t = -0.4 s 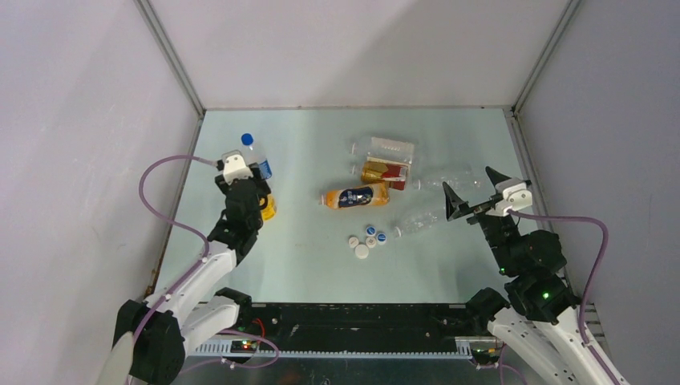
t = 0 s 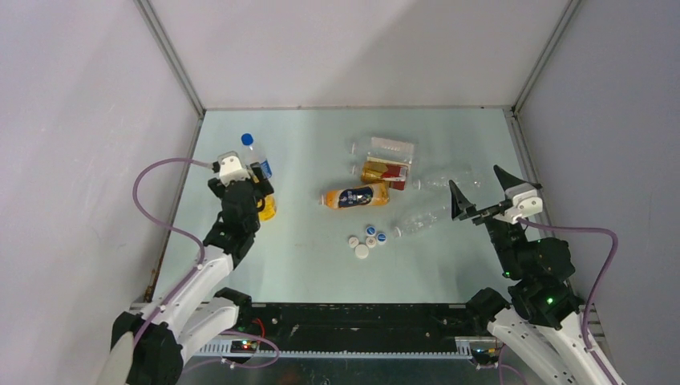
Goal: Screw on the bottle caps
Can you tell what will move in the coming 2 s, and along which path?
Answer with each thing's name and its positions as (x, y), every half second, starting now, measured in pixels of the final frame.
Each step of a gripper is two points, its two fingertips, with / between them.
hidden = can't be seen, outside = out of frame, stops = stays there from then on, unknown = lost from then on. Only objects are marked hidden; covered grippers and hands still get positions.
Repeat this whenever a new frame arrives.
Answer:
robot's left gripper: (232, 182)/(259, 172) (223, 182)/(253, 169) (208, 189)/(239, 176) (168, 215)/(199, 205) (172, 221)/(204, 210)
robot's right gripper: (451, 178)/(492, 164) (456, 178)/(499, 164) (460, 183)/(502, 168) (490, 204)/(525, 200) (495, 208)/(527, 213)

